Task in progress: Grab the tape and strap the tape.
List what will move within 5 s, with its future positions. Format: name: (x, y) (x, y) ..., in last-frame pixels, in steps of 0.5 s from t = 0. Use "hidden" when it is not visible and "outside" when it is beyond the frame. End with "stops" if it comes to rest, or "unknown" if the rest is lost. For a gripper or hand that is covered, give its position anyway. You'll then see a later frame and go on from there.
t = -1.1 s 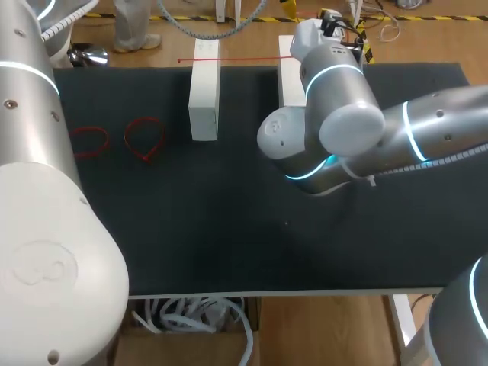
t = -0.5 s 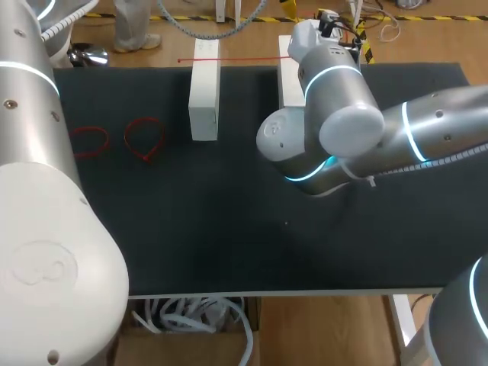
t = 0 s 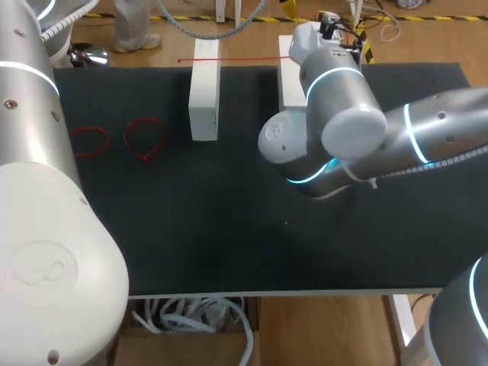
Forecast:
robot's right gripper: (320, 18) (319, 21) (317, 22) (314, 20) (312, 18) (310, 18) (308, 17) (309, 16) (311, 18) (310, 18) (310, 24)

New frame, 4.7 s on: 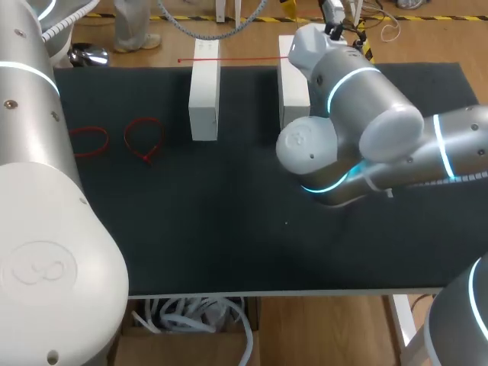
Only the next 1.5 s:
red zip tie: (308, 27) (312, 33) (305, 37) (299, 41)
robot's left gripper: (293, 10) (293, 10) (293, 10) (256, 2)
robot's right gripper: (306, 21) (311, 26) stops

